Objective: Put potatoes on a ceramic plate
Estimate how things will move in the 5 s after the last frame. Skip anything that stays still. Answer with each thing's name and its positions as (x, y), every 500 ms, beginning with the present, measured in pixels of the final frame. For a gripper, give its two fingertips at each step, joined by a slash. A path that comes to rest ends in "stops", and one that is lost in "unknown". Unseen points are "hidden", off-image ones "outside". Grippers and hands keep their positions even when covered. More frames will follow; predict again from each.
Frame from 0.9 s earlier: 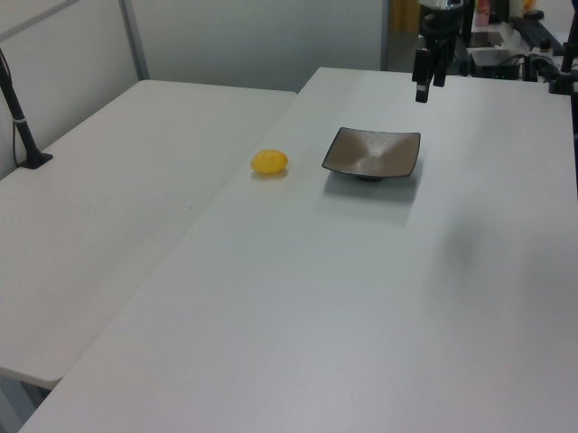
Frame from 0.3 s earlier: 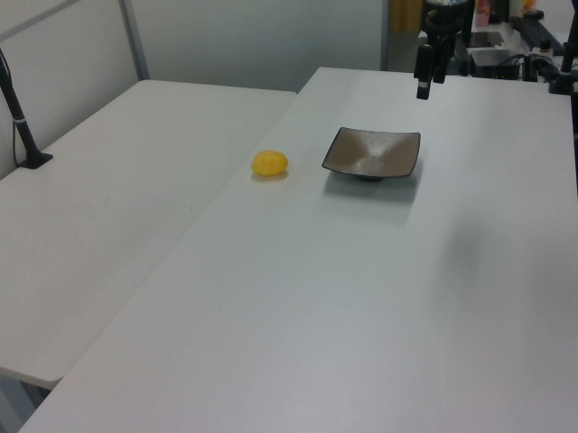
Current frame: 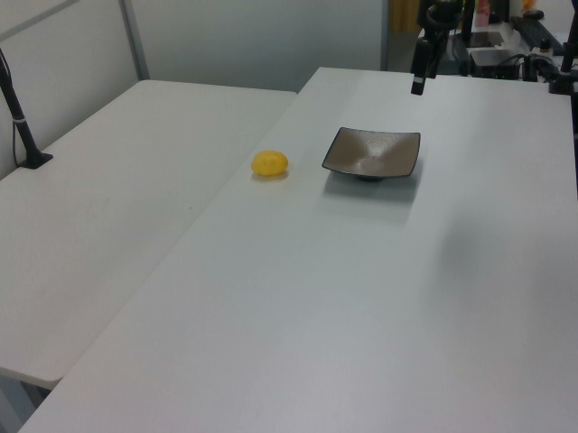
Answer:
yellow potato: (270, 162) (270, 162) (270, 162) (270, 162) (270, 162) (270, 162) (270, 162) (267, 162) (263, 152) (281, 121) (328, 116)
gripper: (429, 79)/(417, 94) (391, 86)/(380, 102) (341, 91)/(327, 105) (302, 100)/(287, 117) (286, 118)/(272, 137) (282, 135)/(270, 155) (281, 144)/(269, 164) (279, 152)/(270, 169) (274, 147)/(268, 160) (290, 113)/(283, 126) (336, 106)/(331, 120)

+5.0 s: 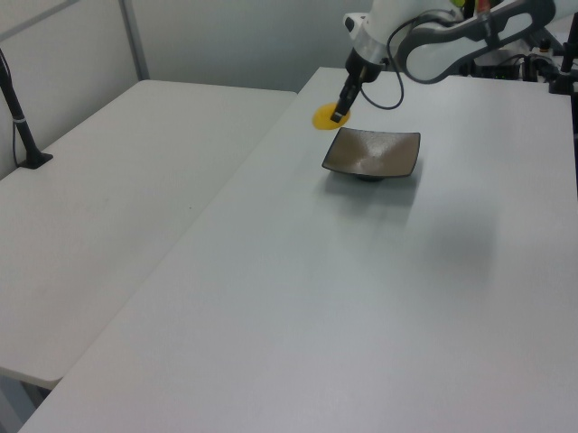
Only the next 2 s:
yellow potato: (331, 116) (377, 151) (377, 160) stops
gripper: (340, 107)/(335, 120) (364, 113)/(356, 133) (395, 115)/(387, 136) (423, 94)/(412, 109) (428, 88)/(411, 103)

